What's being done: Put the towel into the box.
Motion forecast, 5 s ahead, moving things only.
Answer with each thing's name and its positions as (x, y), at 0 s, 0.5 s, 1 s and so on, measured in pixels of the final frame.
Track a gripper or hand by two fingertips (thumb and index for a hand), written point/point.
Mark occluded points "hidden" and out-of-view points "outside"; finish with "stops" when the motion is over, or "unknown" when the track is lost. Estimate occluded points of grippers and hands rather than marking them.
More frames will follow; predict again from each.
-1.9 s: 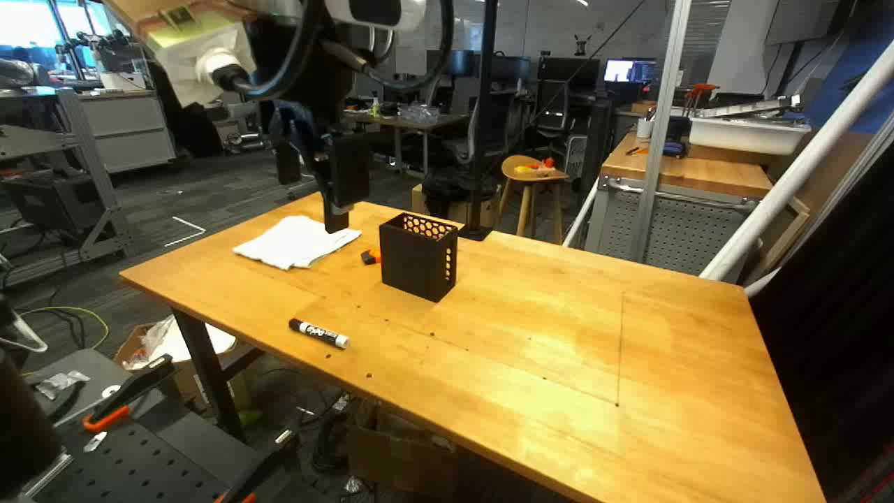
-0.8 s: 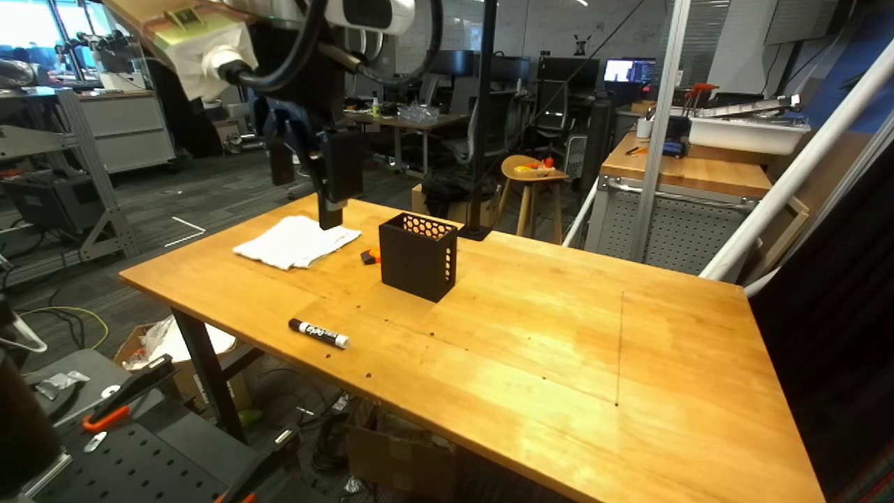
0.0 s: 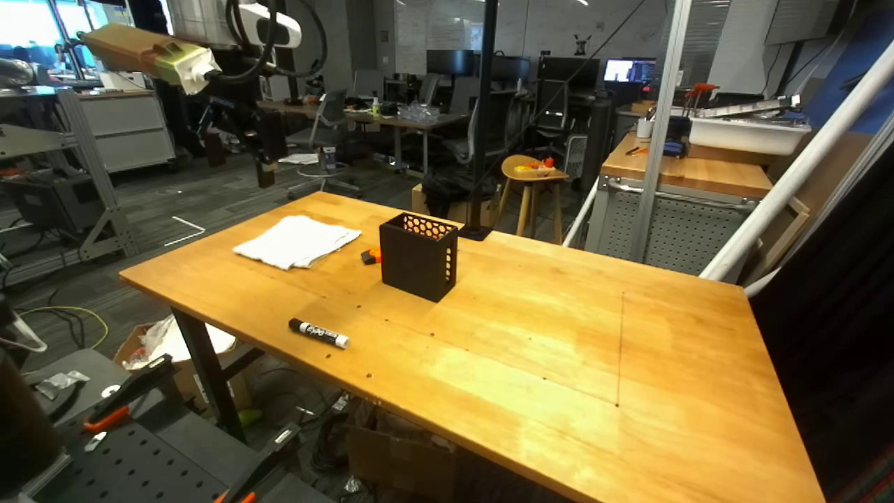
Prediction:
white towel: (296, 242) (296, 242) (296, 242) (296, 242) (296, 242) (296, 242) (291, 246) (285, 251) (276, 251) (280, 223) (326, 173)
operator's hand: outside outside (45, 177)/(78, 175) (71, 213)/(99, 207) (84, 247)/(110, 239) (73, 284)/(103, 274) (46, 269)/(71, 264) (17, 250)/(37, 251) (0, 239)/(17, 243) outside (21, 177)/(64, 180)
gripper: (268, 185)/(221, 167) (246, 167)/(197, 158) (264, 151)/(217, 150) (290, 156)/(247, 157) (316, 186)/(278, 190) (329, 219)/(293, 223) (332, 248)/(296, 251) (317, 255)/(300, 257) (291, 251)/(287, 252) (276, 219)/(273, 219) (328, 170)/(325, 170)

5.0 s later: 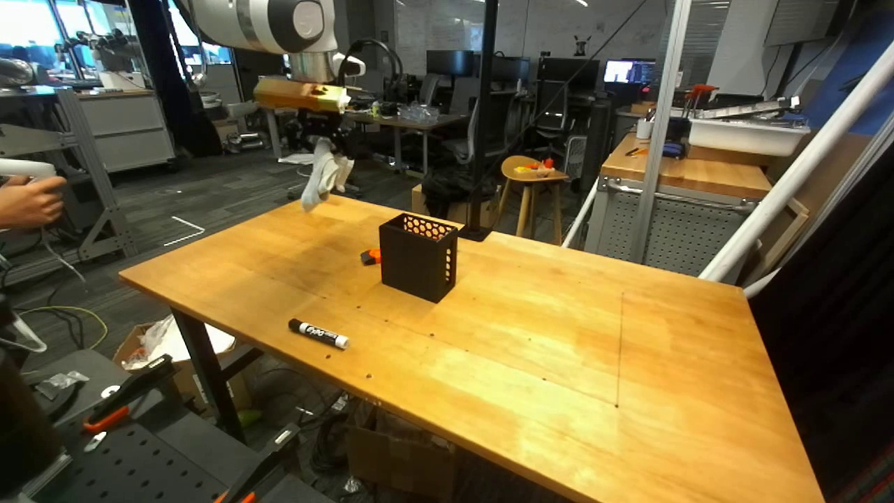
white towel: (326, 173) (380, 171) (421, 174) (421, 194) (422, 214) (421, 228) (418, 231) (416, 231) (420, 228) (427, 222) (427, 221)
operator's hand: (21, 177)/(64, 180) (35, 199)/(78, 201) (43, 222)/(87, 223) (37, 247)/(81, 248) (31, 272)/(76, 272) (24, 300)/(70, 300) (16, 319)/(61, 321) (11, 297)/(59, 298) (8, 255)/(59, 255) (10, 222)/(59, 224) (15, 220)/(61, 223)
gripper: (328, 170)/(325, 170) (393, 163)/(391, 163) (429, 169)/(426, 169) (439, 192)/(436, 192) (431, 217)/(429, 216) (419, 238)/(416, 237) (413, 244)/(411, 244) (411, 246)/(408, 245) (423, 243)/(401, 237) (442, 220)/(400, 212) (445, 196)/(408, 192)

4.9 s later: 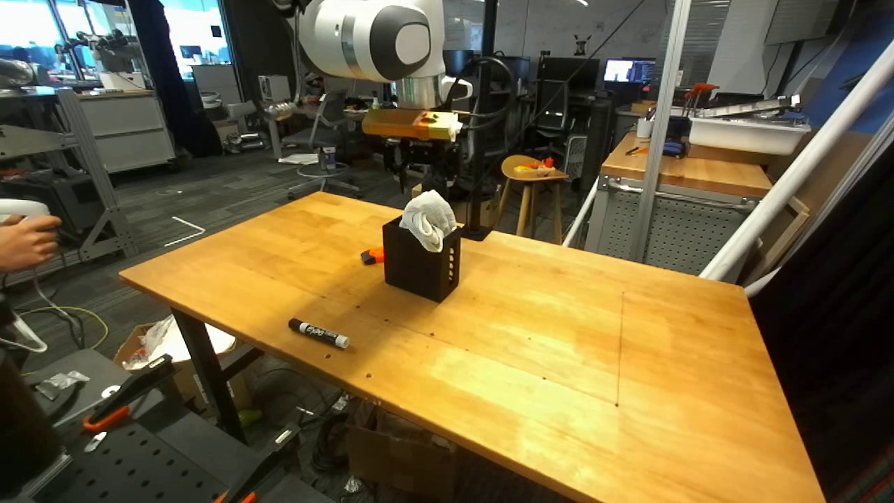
white towel: (427, 221) (427, 221) (427, 222) (425, 229) (418, 247) (415, 249) (413, 245) (413, 237) stops
operator's hand: (14, 218)/(60, 221) (22, 233)/(66, 236) (23, 255)/(66, 259) (28, 292)/(71, 295) (17, 334)/(60, 335) (14, 282)/(59, 285) (11, 236)/(57, 240) (25, 214)/(66, 219) (45, 218)/(83, 222) (60, 231)/(97, 234) (56, 244)/(96, 245)
gripper: (447, 197)/(407, 193) (433, 197)/(417, 196) (426, 207)/(426, 207) (420, 233)/(420, 233) (408, 266)/(407, 266) (404, 270)/(404, 270) (409, 254)/(409, 254) (420, 212)/(420, 212) (407, 193)/(406, 193) (402, 194)/(402, 194) (406, 203)/(405, 203)

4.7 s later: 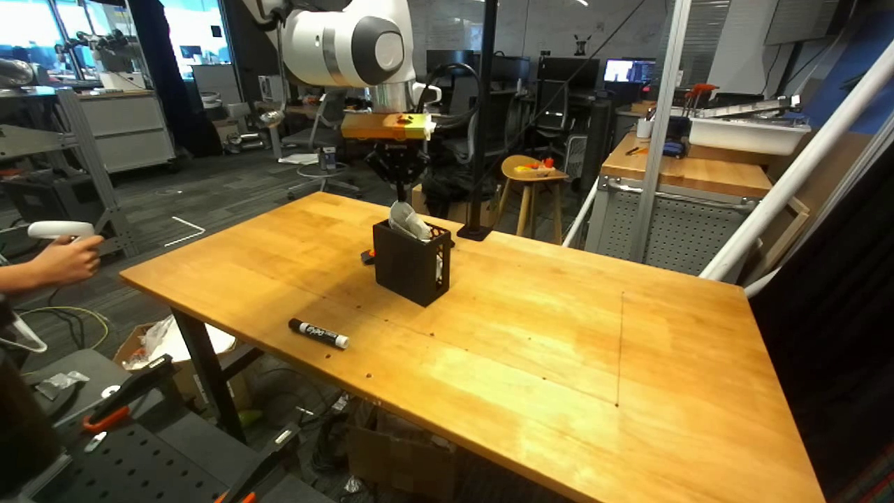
white towel: (412, 238) (413, 238) (413, 239) (413, 239) (412, 241) (412, 248) stops
operator's hand: (66, 238)/(103, 239) (48, 249)/(89, 251) (30, 258)/(73, 261) (5, 257)/(47, 260) (0, 257)/(33, 259) (3, 267)/(44, 268) (10, 274)/(59, 276) (8, 276)/(55, 278) (5, 277)/(52, 280) (3, 259)/(45, 261) (0, 228)/(36, 229)
gripper: (404, 200)/(404, 200) (408, 209)/(408, 209) (423, 218)/(422, 218) (424, 220)/(423, 220) (415, 229)/(414, 229) (406, 242)/(406, 242) (395, 242)/(395, 242) (396, 249)/(395, 249) (398, 268)/(398, 267) (402, 257)/(402, 257) (407, 218)/(407, 218)

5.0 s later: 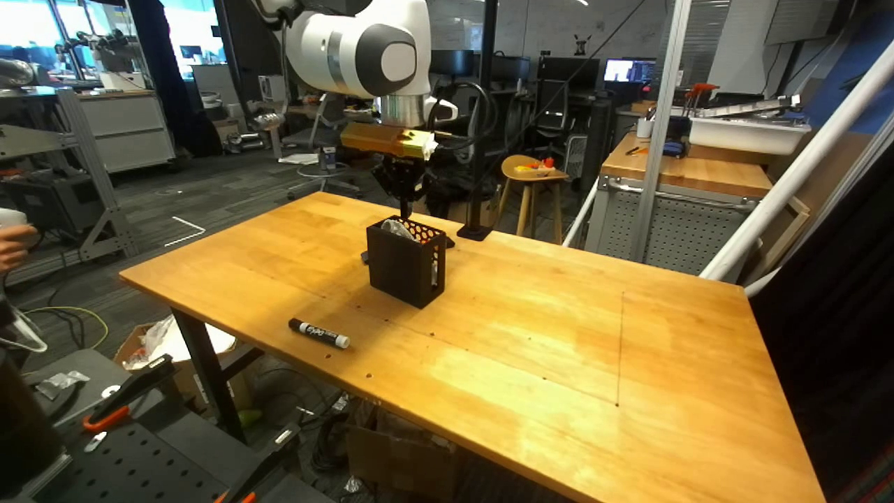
operator's hand: (0, 228)/(36, 229) (10, 234)/(48, 236) (20, 240)/(60, 242) (30, 247)/(72, 249) (40, 259)/(82, 261) (39, 276)/(83, 278) (27, 299)/(71, 301) (19, 331)/(62, 333) (10, 324)/(51, 326) (1, 256)/(40, 258) outside
gripper: (407, 218)/(407, 218) (386, 210)/(386, 210) (384, 209)/(384, 209) (384, 216)/(383, 216) (389, 221)/(388, 221) (401, 228)/(400, 228) (404, 249)/(404, 249) (402, 265)/(402, 265) (400, 269)/(400, 269) (401, 265)/(400, 265) (410, 228)/(409, 227)

